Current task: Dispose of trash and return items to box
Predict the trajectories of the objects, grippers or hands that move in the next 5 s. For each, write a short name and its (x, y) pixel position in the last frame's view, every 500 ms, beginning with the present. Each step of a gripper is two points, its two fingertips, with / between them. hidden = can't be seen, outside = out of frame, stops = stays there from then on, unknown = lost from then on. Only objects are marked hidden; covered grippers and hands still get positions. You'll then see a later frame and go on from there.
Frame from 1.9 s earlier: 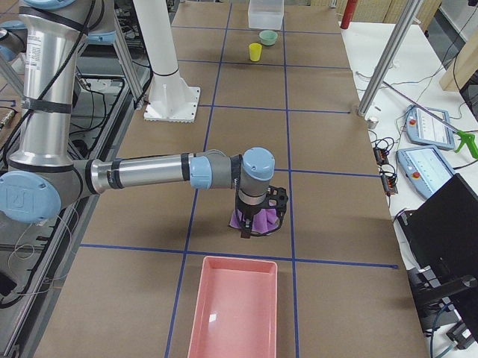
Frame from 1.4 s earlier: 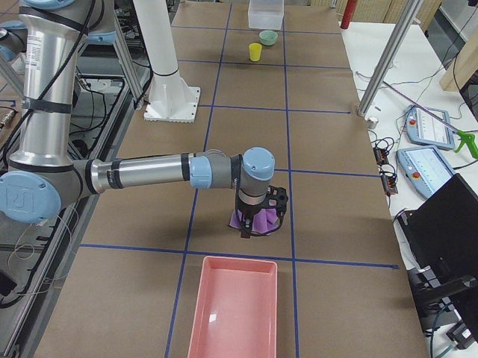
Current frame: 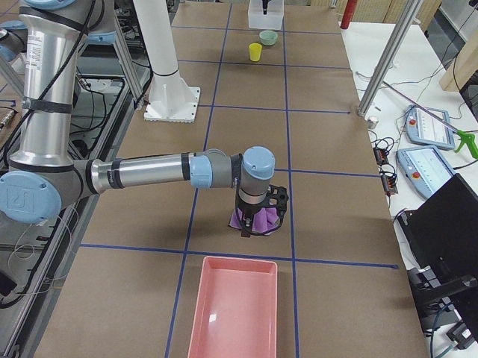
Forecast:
yellow cup: (255, 52) (255, 52) (255, 52) (256, 50) (258, 46) (259, 42) (266, 22) (269, 12) (271, 5) (271, 7) (272, 11)
robot's left gripper: (265, 13)/(264, 19) (261, 32)/(260, 39) (258, 41)/(257, 47) (257, 46)/(257, 51) (257, 50)/(257, 52) (258, 45)/(258, 45) (269, 17)/(269, 17) (273, 3)/(273, 3) (271, 6)/(271, 6) stops
robot's right gripper: (247, 211)/(245, 235) (247, 211)/(245, 234) (247, 211)/(245, 234) (247, 211)/(245, 234) (247, 211)/(245, 234) (247, 210)/(245, 234) (254, 204)/(252, 228) (265, 188)/(263, 210) (269, 187)/(267, 208) (268, 192)/(266, 213) (268, 188)/(266, 208)

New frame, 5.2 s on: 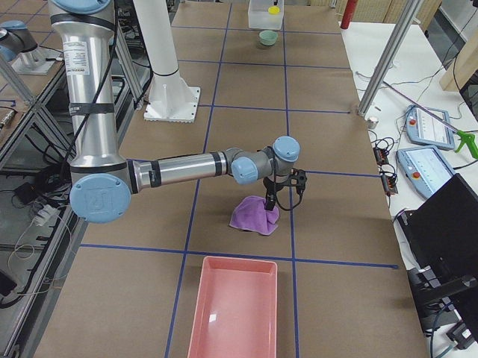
purple cloth: (255, 216) (255, 216) (255, 215) (260, 213) (264, 218) (252, 268) (229, 309) (228, 314) (227, 316) stops
robot's left gripper: (275, 8)/(274, 9) (279, 4)/(277, 8) (280, 1)/(279, 5) outside/(282, 4) (280, 10)/(281, 14) (278, 17)/(279, 22) (275, 24)/(276, 31) (271, 34)/(272, 42) (269, 42)/(270, 49) (269, 47)/(269, 47) (269, 41)/(269, 41)
robot's right gripper: (269, 190)/(267, 209) (266, 194)/(264, 213) (261, 204)/(261, 208) (266, 198)/(265, 199) (269, 199)/(269, 200) (256, 251)/(256, 252) (231, 298)/(231, 300) (228, 302)/(230, 314) (234, 287)/(238, 319) (237, 283)/(241, 316) (242, 281)/(247, 313)

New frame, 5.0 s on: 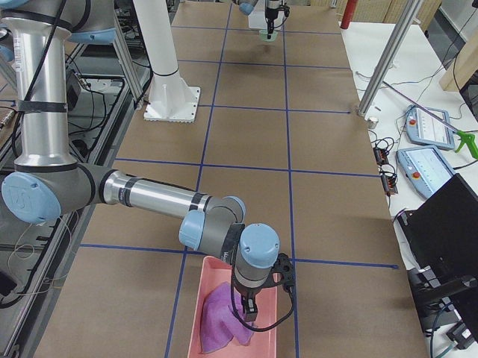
pale green bowl: (268, 34) (274, 17) hidden hidden hidden hidden hidden (263, 3) (262, 5) (262, 8) (262, 9)
robot's left gripper: (268, 42)/(268, 42) (273, 24)/(273, 25) (276, 8)/(276, 8) (274, 1)/(274, 1) (270, 2)/(269, 3) (264, 4)/(264, 4) (263, 6)/(262, 6) (263, 9)/(263, 9) (262, 11)/(262, 11) (264, 9)/(263, 13) (271, 4)/(270, 10)
robot's right gripper: (242, 281)/(246, 313) (244, 279)/(248, 311) (260, 246)/(262, 275) (266, 219)/(267, 246) (266, 216)/(267, 243) (265, 215)/(266, 242) (265, 214)/(265, 240) (264, 213)/(265, 240) (264, 213)/(265, 240) (264, 213)/(265, 240) (265, 209)/(266, 235)

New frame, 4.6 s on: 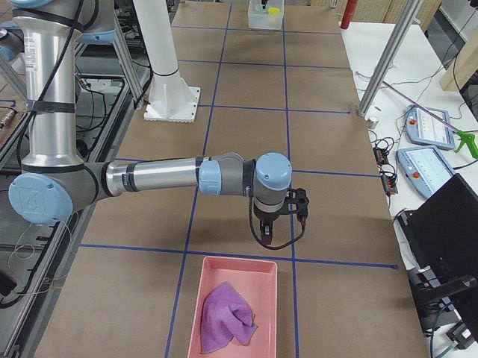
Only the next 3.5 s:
robot's right gripper: (264, 213)/(265, 240) (265, 208)/(266, 234) (263, 198)/(263, 223) (262, 198)/(262, 223) (261, 200)/(262, 225) (260, 202)/(261, 226) (260, 206)/(261, 231) (260, 208)/(261, 233)

